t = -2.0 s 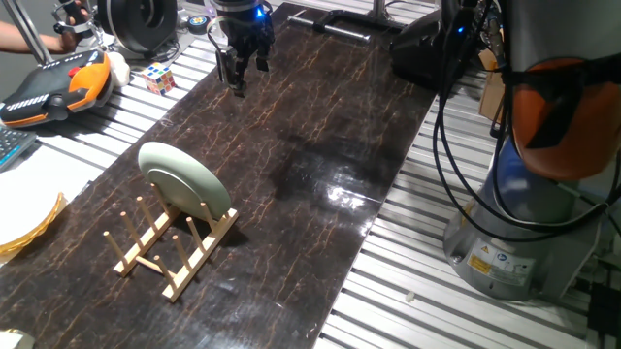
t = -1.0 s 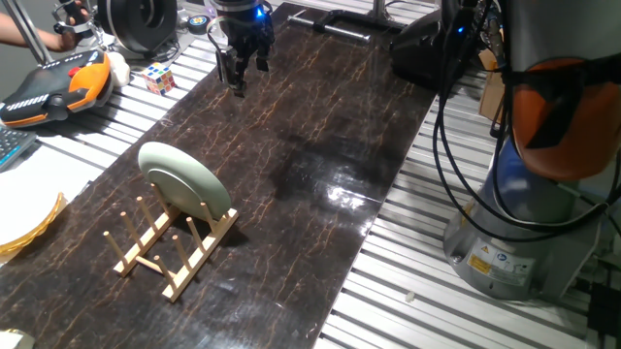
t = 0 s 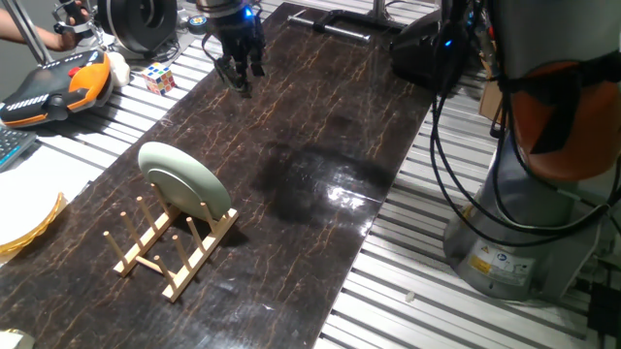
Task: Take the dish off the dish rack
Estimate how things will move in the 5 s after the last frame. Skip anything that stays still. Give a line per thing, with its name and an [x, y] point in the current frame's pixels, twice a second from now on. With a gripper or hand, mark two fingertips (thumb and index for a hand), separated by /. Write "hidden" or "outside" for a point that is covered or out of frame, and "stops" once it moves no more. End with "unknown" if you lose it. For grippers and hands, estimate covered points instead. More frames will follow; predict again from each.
gripper: [245, 95]/[260, 73] [252, 90]/[257, 82] [255, 86]/[255, 86] [255, 86]/[255, 86] [255, 86]/[255, 86] [255, 86]/[255, 86] [254, 87]/[254, 87] [244, 91]/[244, 91] [218, 103]/[218, 103] [197, 118]/[197, 118] [195, 120]/[195, 120]

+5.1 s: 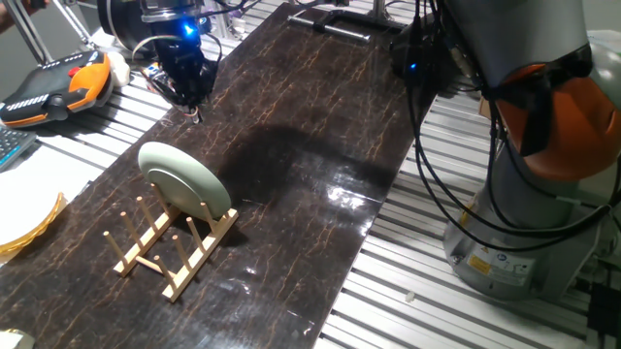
pale green plate: [184, 181] [184, 181] [184, 181] [184, 181] [184, 181] [184, 181] [184, 181] [186, 181] [187, 180] [193, 174] [197, 168]
wooden dish rack: [175, 243] [175, 243] [175, 243] [175, 243] [175, 243] [175, 243] [175, 243] [175, 243] [176, 242] [184, 233] [190, 226]
gripper: [195, 120]/[195, 120] [181, 124]/[197, 120] [167, 130]/[193, 125] [169, 129]/[194, 122] [167, 129]/[191, 123] [151, 140]/[177, 134] [150, 151]/[174, 146] [156, 153]/[168, 150] [159, 151]/[165, 149] [162, 143]/[165, 143] [161, 143]/[163, 143]

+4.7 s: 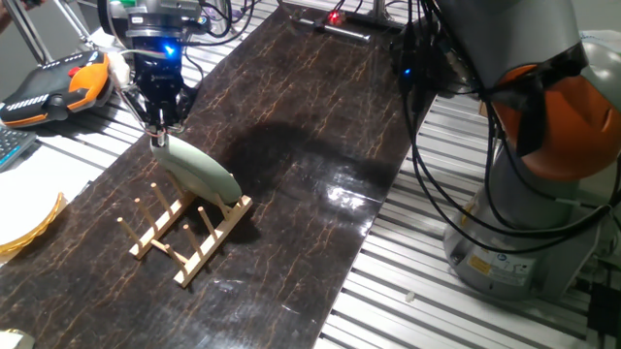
pale green plate: [196, 171] [197, 167] [200, 163] [204, 160] [208, 157] [212, 156] [216, 155] [220, 155] [224, 154] [225, 150] [222, 147]
wooden dish rack: [188, 229] [191, 224] [195, 220] [198, 217] [201, 214] [204, 211] [206, 210] [207, 210] [210, 208] [213, 203] [213, 201]
gripper: [161, 143]/[164, 143] [161, 141]/[163, 141] [164, 132]/[166, 132] [165, 131]/[167, 131] [172, 128]/[174, 128] [178, 126]/[181, 126] [186, 126]/[188, 126] [195, 126]/[197, 126] [196, 125]/[198, 125] [192, 119]/[194, 119] [189, 120]/[191, 120]

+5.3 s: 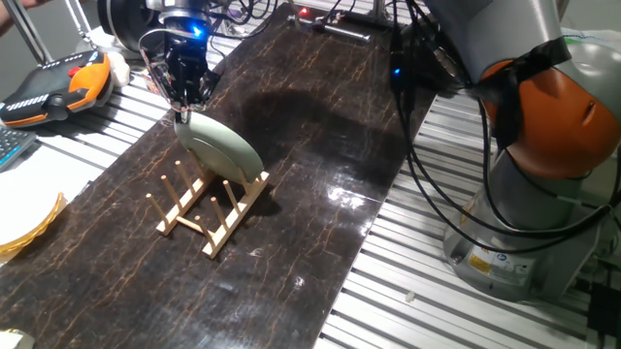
pale green plate: [218, 147] [216, 149] [217, 148] [216, 148] [212, 152] [202, 153] stops
wooden dish rack: [212, 202] [209, 203] [210, 202] [210, 203] [204, 207] [197, 211] stops

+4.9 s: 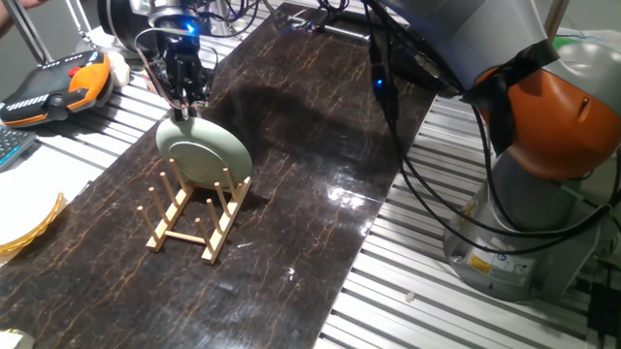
pale green plate: [205, 153] [205, 153] [210, 155] [210, 153] [210, 152] [211, 151] [212, 151] [211, 151] [206, 156] [202, 162] [199, 166]
gripper: [183, 120]/[191, 120] [183, 120]/[190, 120] [186, 121]/[187, 121] [186, 120]/[186, 120] [184, 119]/[185, 119] [184, 118]/[184, 118] [185, 116]/[185, 116] [184, 119]/[184, 119] [178, 122]/[178, 122] [174, 129]/[174, 129] [169, 133]/[169, 133]

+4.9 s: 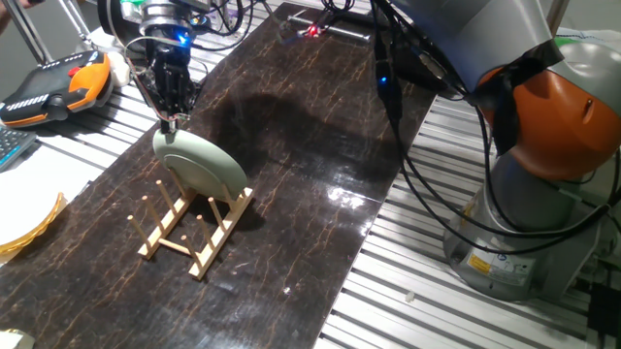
human hand: outside outside outside outside outside outside [107, 124]/[109, 138] [144, 135]/[147, 152] [157, 136]/[163, 154] [155, 140]/[161, 158] [108, 134]/[112, 148]
gripper: [168, 134]/[168, 134] [167, 135]/[167, 135] [166, 134]/[170, 135] [165, 133]/[172, 133] [168, 122]/[177, 121] [175, 111]/[182, 109] [183, 102]/[189, 98] [185, 100]/[190, 96] [188, 98]/[191, 96] [188, 98]/[191, 96] [181, 101]/[183, 99]

